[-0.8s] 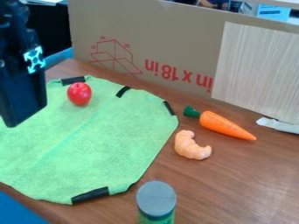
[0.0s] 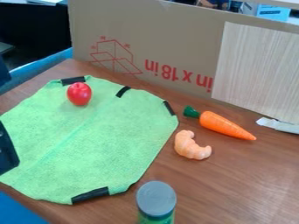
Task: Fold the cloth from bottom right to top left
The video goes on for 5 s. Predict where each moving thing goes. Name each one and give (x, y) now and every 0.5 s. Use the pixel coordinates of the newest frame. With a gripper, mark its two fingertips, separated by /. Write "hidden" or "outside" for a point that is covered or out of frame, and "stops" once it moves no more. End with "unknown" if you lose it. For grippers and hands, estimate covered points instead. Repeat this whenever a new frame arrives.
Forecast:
green cloth: (83, 138) (83, 138) (83, 138) (83, 138) (83, 138) (83, 138) (81, 135) (84, 128) (85, 122) (83, 114) (82, 106)
black robot gripper: (8, 169)/(0, 146) (43, 188)/(26, 159) (77, 207)/(53, 172) (93, 207)/(71, 174) (100, 213)/(79, 179) (99, 209)/(90, 195) (94, 188)/(89, 183) (96, 151)/(92, 147) (99, 112)/(94, 110) (93, 91)/(88, 89) (89, 74)/(84, 72)

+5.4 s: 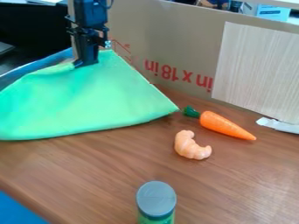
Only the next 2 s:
black robot gripper: (89, 64)/(84, 62) (84, 61)/(80, 59) (84, 61)/(79, 59) (87, 60)/(73, 55) (90, 59)/(69, 53)

